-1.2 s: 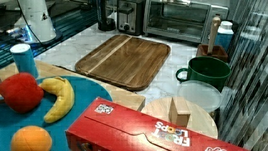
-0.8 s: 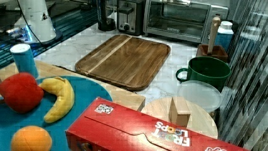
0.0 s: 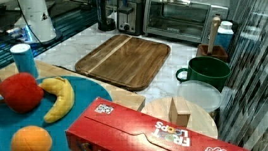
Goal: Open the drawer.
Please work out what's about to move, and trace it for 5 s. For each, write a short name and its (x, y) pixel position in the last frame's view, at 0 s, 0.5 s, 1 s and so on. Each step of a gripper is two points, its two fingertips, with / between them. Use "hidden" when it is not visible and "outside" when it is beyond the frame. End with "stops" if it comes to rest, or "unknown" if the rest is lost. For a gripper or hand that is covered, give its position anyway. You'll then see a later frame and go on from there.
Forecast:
wooden drawer with black handle: (78, 95) (78, 95) (78, 95) (78, 95) (78, 95) (78, 95) (78, 95) (78, 95) (78, 95) (80, 94) (88, 86)
black robot gripper: (104, 10)/(125, 6) (100, 24)/(120, 17) (95, 38)/(114, 29) (87, 52)/(106, 41) (81, 63)/(100, 52) (82, 71)/(101, 60) (84, 76)/(103, 66) (85, 78)/(105, 69) (87, 80)/(108, 72) (90, 80)/(111, 72) (101, 72)/(120, 65)

